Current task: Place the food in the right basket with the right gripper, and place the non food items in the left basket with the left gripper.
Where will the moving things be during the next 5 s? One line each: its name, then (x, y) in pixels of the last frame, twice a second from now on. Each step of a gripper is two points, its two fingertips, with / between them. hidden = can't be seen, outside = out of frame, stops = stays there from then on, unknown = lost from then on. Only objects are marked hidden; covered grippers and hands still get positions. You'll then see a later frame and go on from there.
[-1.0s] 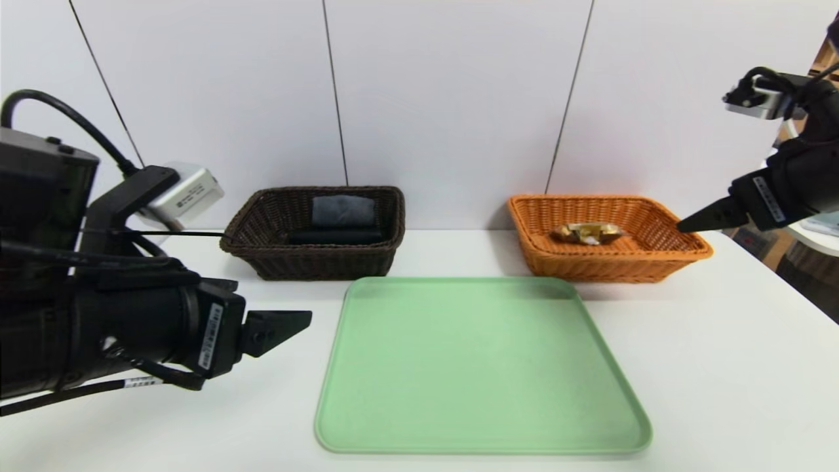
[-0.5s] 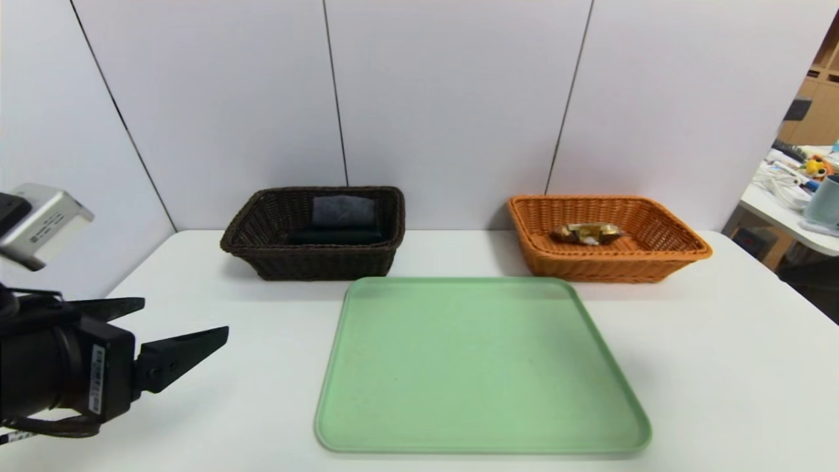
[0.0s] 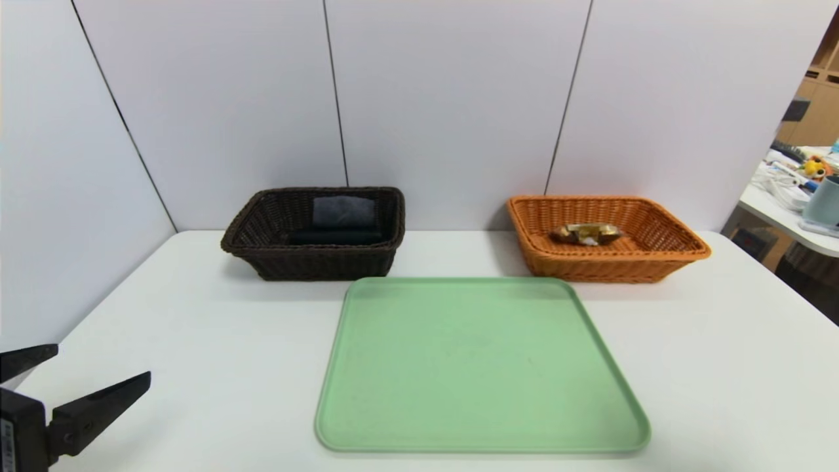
robot's left gripper: (61, 350)/(150, 372) (9, 398)/(107, 421) outside/(96, 457) (7, 467)/outside (26, 458)/outside (39, 466)/outside (17, 461)/outside outside outside outside outside

